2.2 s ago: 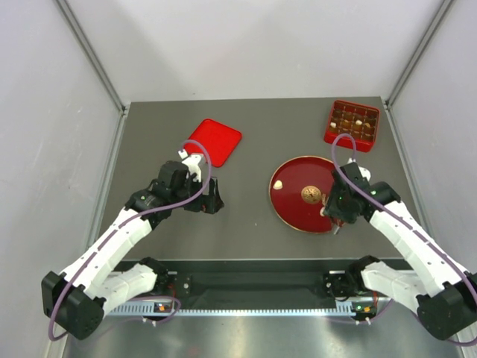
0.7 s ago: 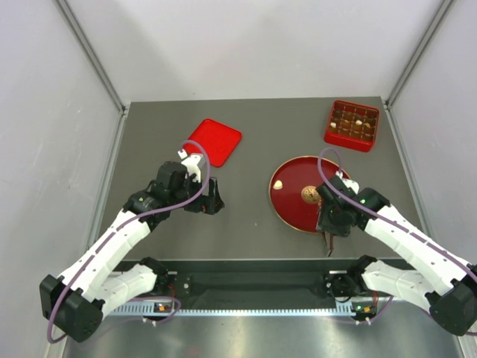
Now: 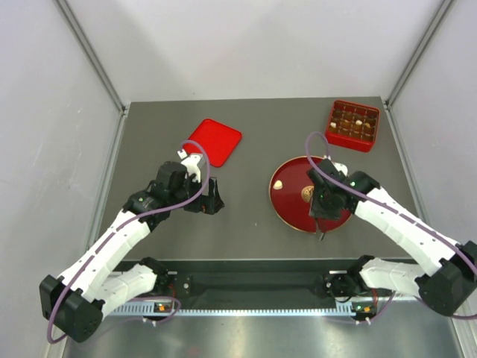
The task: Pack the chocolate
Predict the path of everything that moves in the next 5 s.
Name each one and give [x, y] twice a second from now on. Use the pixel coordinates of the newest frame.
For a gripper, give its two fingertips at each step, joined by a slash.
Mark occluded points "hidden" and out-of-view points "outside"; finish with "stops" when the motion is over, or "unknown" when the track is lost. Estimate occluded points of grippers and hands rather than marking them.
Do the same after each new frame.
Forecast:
metal tongs: [317, 217] [329, 172] [345, 138] [346, 135] [347, 136] [348, 134] [321, 153] [294, 193] [291, 200] stops
robot's right gripper: [314, 215]/[321, 217] [329, 164]/[335, 166] [343, 137]/[349, 139] [343, 133]/[348, 136] [344, 135]/[351, 138] [345, 129]/[354, 133] [308, 156]/[318, 158] [288, 197]/[298, 196] [285, 203]/[295, 202] stops

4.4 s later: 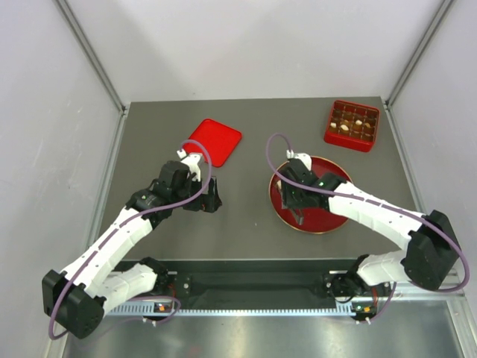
metal tongs: [291, 201] [291, 201] [297, 196] [322, 172] [348, 146] [359, 138] [358, 135] [355, 131] [332, 133] [292, 166] [254, 198]
heart-shaped white chocolate: [279, 185] hidden hidden hidden hidden hidden hidden hidden hidden hidden [356, 132]
robot's left gripper: [197, 200]/[221, 203] [197, 200]/[221, 203] [197, 200]/[221, 203] [197, 200]/[221, 203] [197, 200]/[221, 203] [198, 200]/[221, 203] [198, 201]/[221, 204] [197, 201]/[221, 204] [195, 200]/[219, 202] [187, 191]/[213, 190] [176, 186]/[200, 178]
robot's right gripper: [285, 202]/[296, 202] [286, 203]/[295, 203] [290, 200]/[299, 200] [307, 186]/[316, 186] [346, 144]/[354, 146] [357, 136]/[364, 139] [354, 135]/[362, 138] [355, 129]/[364, 133] [328, 132]/[338, 135] [265, 167]/[275, 166] [247, 201]/[257, 198]

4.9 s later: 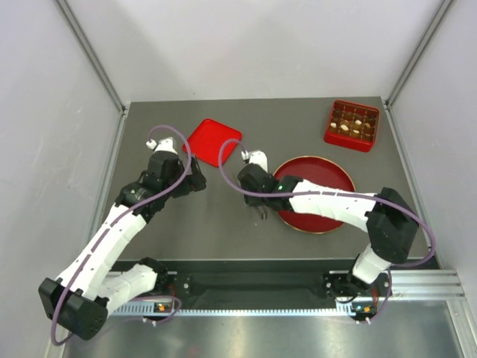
metal tongs: [255, 198] [245, 203] [235, 207] [229, 208] [229, 208] [229, 208] [229, 208] [229, 208] [229, 208] [229, 212] [229, 213]
robot's left gripper: [178, 186]/[204, 179] [172, 185]/[194, 172] [174, 188]/[194, 175] [176, 188]/[196, 174] [181, 180]/[200, 166] [188, 167]/[201, 156] [186, 160]/[196, 151] [185, 156]/[189, 153] [182, 158]/[185, 156] [183, 156]/[183, 156] [192, 142]/[192, 142]
robot's right gripper: [247, 198]/[257, 195] [240, 215]/[251, 212] [230, 212]/[242, 212] [221, 210]/[240, 210] [219, 200]/[243, 198] [237, 187]/[260, 185] [242, 188]/[266, 185] [246, 184]/[270, 181] [241, 174]/[265, 172] [248, 156]/[271, 156] [253, 133]/[274, 135]

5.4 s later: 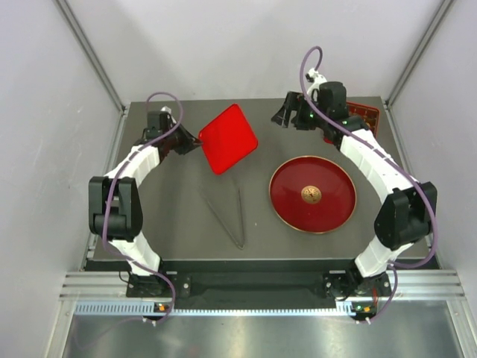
red square lid: [228, 139] [237, 145] [245, 148] [246, 145] [245, 142] [244, 142] [242, 149] [241, 147] [245, 138] [246, 133] [245, 130]
robot's left gripper: [201, 143]/[201, 143] [213, 147]/[213, 147] [216, 143]/[216, 143] [210, 123]/[220, 111] [219, 138]/[225, 119] [215, 145]/[220, 126] [216, 142]/[219, 121] [220, 138]/[221, 133] [228, 135]/[228, 134] [229, 122]/[229, 121] [229, 122]/[229, 121]
robot's right gripper: [272, 120]/[290, 121] [257, 138]/[274, 135] [260, 151]/[261, 151] [271, 143]/[272, 143] [265, 139]/[266, 138] [260, 147]/[261, 146] [253, 151]/[254, 149] [247, 153]/[248, 152] [241, 165]/[249, 153] [246, 173]/[265, 154] [283, 152]/[305, 145]

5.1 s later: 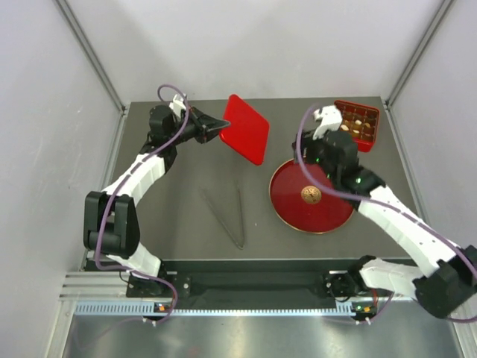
oval white chocolate: [344, 128] hidden hidden hidden hidden hidden [316, 133] [316, 133] [316, 133] hidden hidden
heart-shaped white chocolate: [356, 132] hidden hidden hidden hidden hidden [327, 139] stops
red square lid: [244, 130] [241, 129] [243, 129] [245, 132] [245, 133] [246, 130] [250, 121] [257, 108] [268, 107] [288, 103] [308, 105]
red chocolate box with compartments: [352, 126] [352, 126] [352, 126] [351, 126] [341, 128] [330, 132] [324, 133] stops
robot's left gripper: [229, 124]/[229, 123] [226, 126]/[227, 126] [228, 125]/[229, 124] [230, 128]/[230, 127] [231, 128]/[231, 127] [231, 127]/[231, 127] [232, 119]/[232, 118] [231, 107]/[230, 106] [240, 107]/[239, 106] [246, 122]/[244, 116] [243, 139]/[245, 132]
robot's right gripper: [294, 144]/[312, 140] [326, 125]/[335, 127] [334, 124]/[338, 125] [328, 128]/[331, 128] [319, 127]/[322, 127] [301, 134]/[304, 133] [296, 108]/[311, 106] [281, 111]/[295, 111] [285, 114]/[287, 115] [305, 108]/[305, 108] [324, 104]/[324, 104]

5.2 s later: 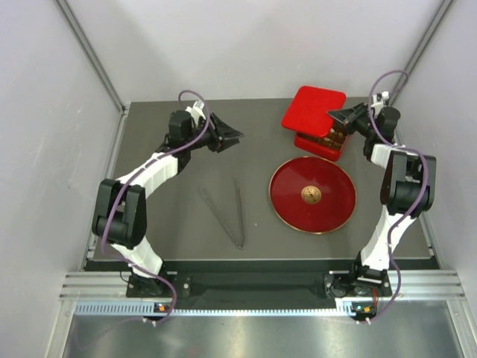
red square lid: [314, 111] [319, 121] [324, 122] [326, 125] [327, 125] [328, 125] [328, 126] [329, 126] [330, 127] [333, 128] [335, 129]
robot's left gripper: [238, 140]/[243, 134] [236, 144]/[241, 138] [236, 147]/[241, 141] [235, 147]/[240, 141] [236, 147]/[241, 142] [236, 149]/[241, 143] [236, 149]/[241, 144] [234, 145]/[240, 139] stops
robot's right gripper: [329, 113]/[329, 114] [334, 122]/[334, 123] [338, 126]/[338, 127] [341, 127]/[341, 128] [343, 126]/[343, 127] [345, 126]/[345, 126] [344, 130]/[344, 131] [344, 131]/[344, 132] [345, 132]/[345, 133] [348, 132]/[349, 136] [351, 134]/[352, 137]

